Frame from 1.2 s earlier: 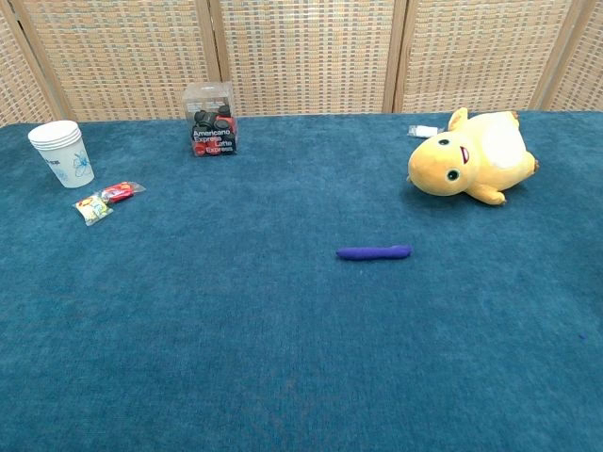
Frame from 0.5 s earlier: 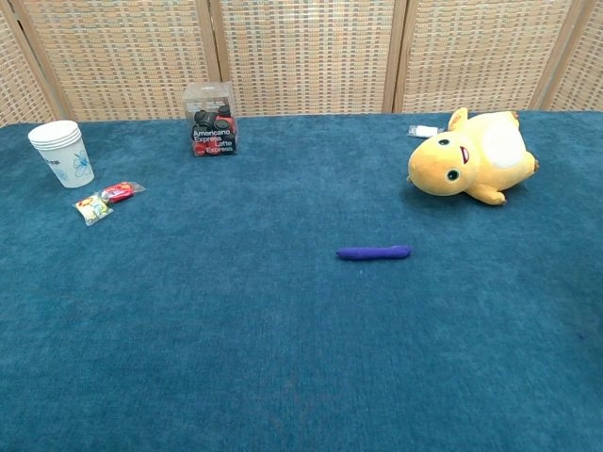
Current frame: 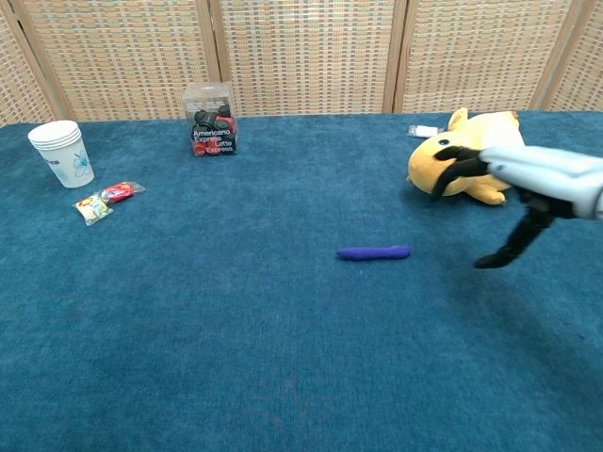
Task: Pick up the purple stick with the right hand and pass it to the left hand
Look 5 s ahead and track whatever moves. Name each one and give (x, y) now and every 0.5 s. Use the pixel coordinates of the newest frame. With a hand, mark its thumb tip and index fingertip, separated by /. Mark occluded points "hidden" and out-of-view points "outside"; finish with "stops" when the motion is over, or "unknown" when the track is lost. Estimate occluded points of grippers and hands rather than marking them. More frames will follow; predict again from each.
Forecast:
purple stick: (374, 252) (374, 252) (374, 252) (374, 252) (374, 253) (375, 254) (359, 240) (315, 199) (267, 162) (245, 156) (251, 157)
left robot hand: outside outside outside outside outside outside outside outside outside (124, 149)/(161, 82) (208, 167)/(229, 129)
right robot hand: (476, 265)/(433, 199) (403, 254)/(383, 220) (383, 254)/(373, 232) (380, 259)/(371, 242) (380, 260)/(373, 247) (380, 260)/(375, 249) (365, 243)/(359, 234) (324, 201)/(318, 194) (280, 164)/(274, 158) (257, 161)/(253, 153) (261, 161)/(256, 154)

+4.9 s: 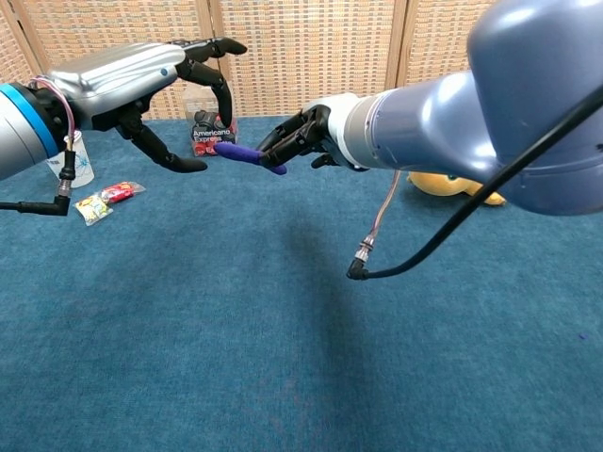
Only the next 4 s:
purple stick: (251, 156) (252, 161) (253, 163) (257, 164) (260, 163) (263, 161) (265, 163) (267, 165) (273, 162)
left robot hand: (205, 167)/(227, 125) (220, 170)/(236, 143) (233, 168)/(247, 141) (239, 173)/(252, 148) (244, 164)/(254, 145) (248, 157)/(255, 145) (250, 158)/(254, 147) (251, 153)/(253, 142) (254, 134)/(256, 121)
right robot hand: (261, 160)/(256, 153) (263, 164)/(257, 157) (265, 166)/(259, 159) (268, 167)/(263, 160) (272, 168)/(266, 161) (275, 169)/(270, 162) (277, 171)/(273, 163) (280, 174)/(276, 166) (287, 179)/(285, 170)

